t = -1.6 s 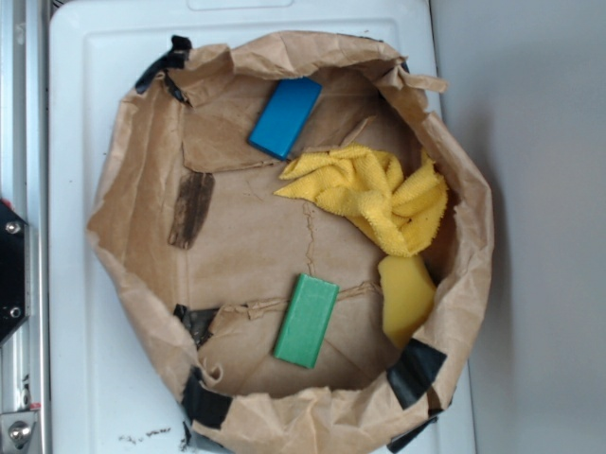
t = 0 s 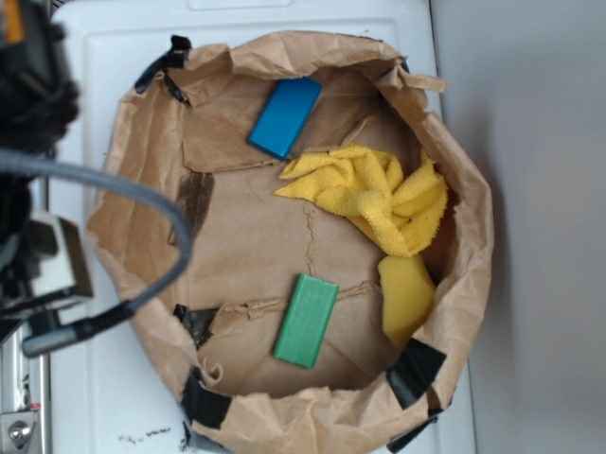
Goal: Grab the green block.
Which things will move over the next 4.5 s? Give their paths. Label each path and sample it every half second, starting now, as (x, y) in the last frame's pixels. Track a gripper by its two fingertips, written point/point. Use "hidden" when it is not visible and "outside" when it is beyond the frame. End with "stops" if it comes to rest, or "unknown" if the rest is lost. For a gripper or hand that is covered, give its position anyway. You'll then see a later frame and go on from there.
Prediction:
robot gripper: outside outside (159, 270)/(238, 238) (223, 270)/(297, 232) (223, 270)/(294, 232) (225, 291)/(286, 266) (251, 302)/(306, 295) (277, 313)/(326, 323) (265, 316)/(312, 330) (248, 317)/(295, 331)

